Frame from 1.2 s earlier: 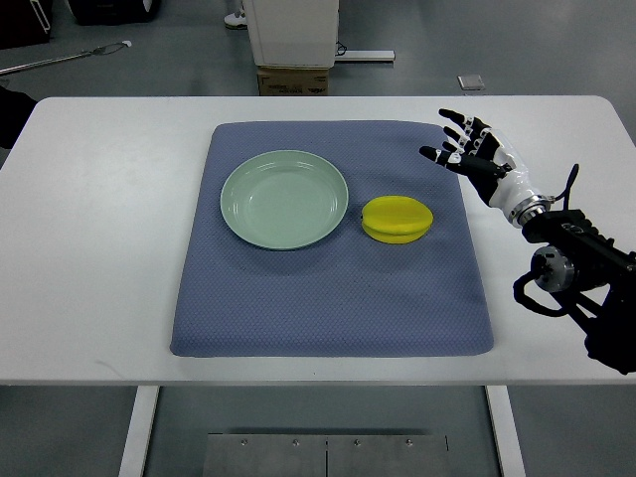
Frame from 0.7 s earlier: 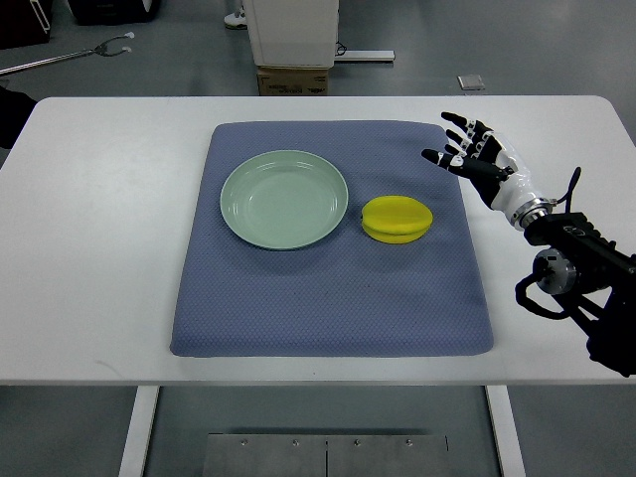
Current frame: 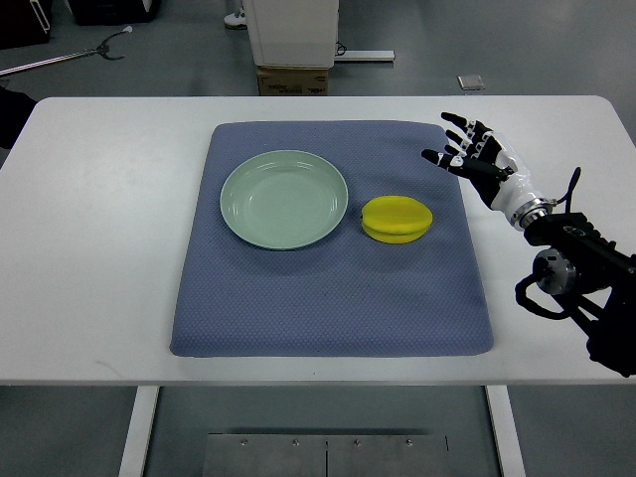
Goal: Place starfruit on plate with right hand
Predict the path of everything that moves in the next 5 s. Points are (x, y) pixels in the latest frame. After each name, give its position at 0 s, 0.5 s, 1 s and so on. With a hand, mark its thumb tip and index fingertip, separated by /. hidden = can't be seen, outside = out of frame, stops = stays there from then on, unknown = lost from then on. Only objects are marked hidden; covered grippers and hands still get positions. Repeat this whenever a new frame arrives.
yellow starfruit: (396, 220) (396, 220) (396, 220) (396, 220) (396, 220) (396, 220) (396, 220) (396, 220) (396, 218) (394, 209) (378, 185)
right robot hand: (422, 153)/(442, 114) (422, 156)/(441, 118) (422, 155)/(442, 116) (412, 156)/(428, 112) (383, 180)/(387, 125) (367, 214)/(357, 155) (371, 236)/(355, 179) (382, 242)/(366, 186) (381, 242)/(367, 192) (378, 221)/(368, 185) (361, 197)/(352, 160)

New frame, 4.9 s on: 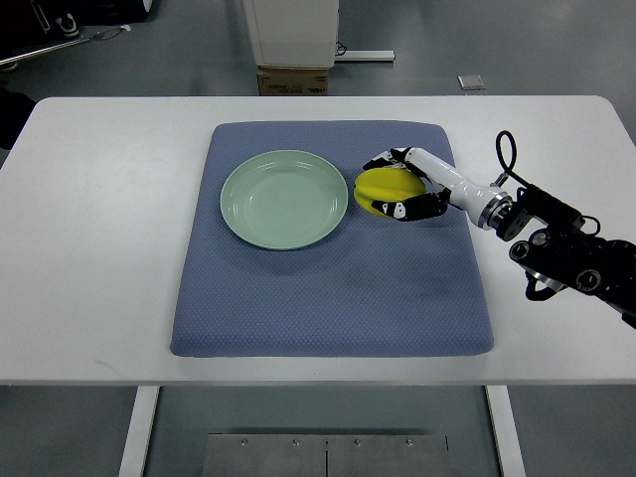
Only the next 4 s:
yellow starfruit: (390, 192) (342, 162) (302, 177) (299, 183) (313, 180) (309, 195) (304, 210) (301, 216) (301, 216)
right robot hand: (373, 204)/(364, 168) (325, 176)/(315, 136) (286, 190)/(271, 151) (282, 196)/(270, 160) (296, 192)/(287, 154) (296, 206)/(283, 161) (296, 220)/(280, 168) (292, 223)/(274, 167) (324, 194)/(315, 138)

